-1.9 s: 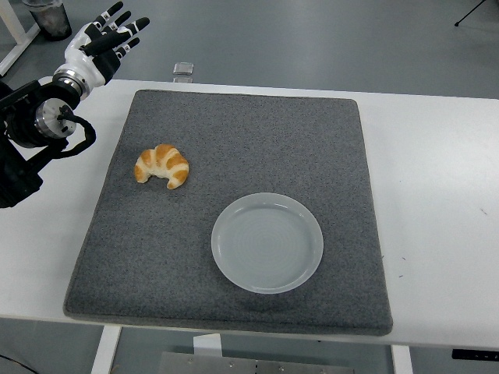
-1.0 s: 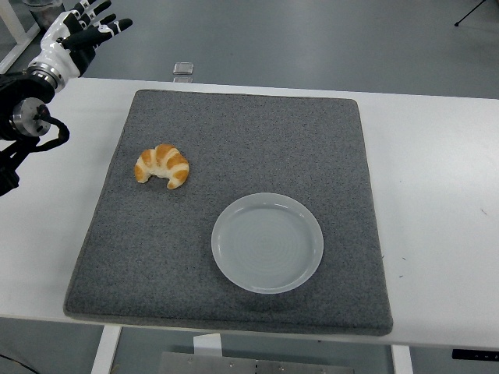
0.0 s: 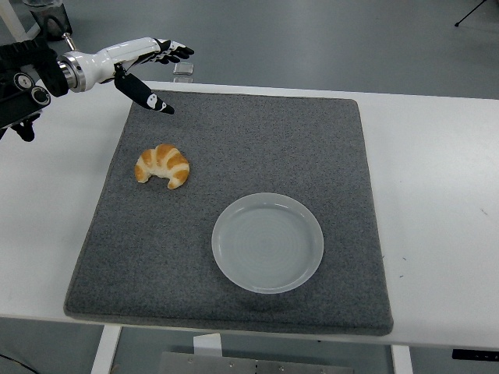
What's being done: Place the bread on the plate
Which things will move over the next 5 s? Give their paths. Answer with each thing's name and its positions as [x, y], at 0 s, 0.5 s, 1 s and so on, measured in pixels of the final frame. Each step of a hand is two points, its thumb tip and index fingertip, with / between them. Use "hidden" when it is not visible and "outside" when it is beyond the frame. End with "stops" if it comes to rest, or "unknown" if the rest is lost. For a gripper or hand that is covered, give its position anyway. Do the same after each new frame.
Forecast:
croissant: [162, 165] [162, 165] [162, 165] [162, 165] [162, 165] [162, 165] [162, 166] [159, 165] [162, 158] [173, 127] [176, 87]
black and white robot hand: [173, 111]/[193, 52] [155, 155]/[190, 104] [136, 174]/[176, 130] [146, 175]/[184, 130] [167, 186]/[201, 143] [169, 186]/[202, 146] [169, 184]/[197, 157] [167, 179]/[188, 163] [171, 171]/[190, 156] [183, 140]/[201, 124] [186, 100]/[206, 83]

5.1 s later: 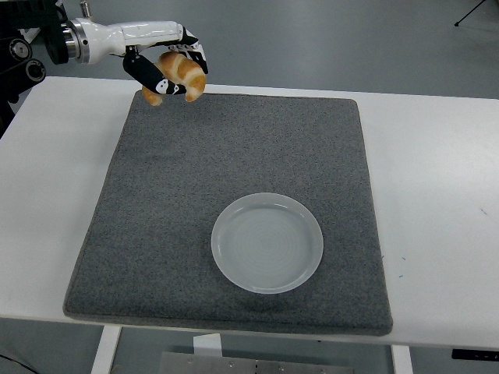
croissant: [175, 77] [227, 90] [271, 139] [274, 187] [260, 218] [258, 232] [260, 236] [261, 231] [267, 224] stops
black and white robot hand: [186, 90]/[207, 72] [235, 108]/[263, 91] [277, 156]/[308, 144] [279, 204]/[309, 198] [263, 234]/[291, 231] [260, 248]/[287, 246] [262, 252]/[289, 251] [264, 247]/[290, 244] [267, 241]/[308, 233] [282, 230]/[347, 188] [299, 86]/[321, 26]

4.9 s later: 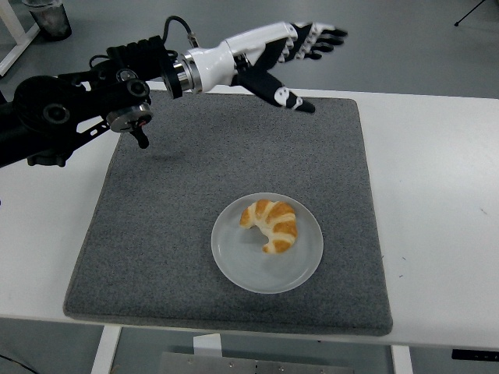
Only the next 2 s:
black and white robot hand: [314, 110]/[346, 33] [242, 0]/[228, 0] [162, 0]/[132, 0] [142, 0]/[116, 0] [165, 13]/[140, 1]

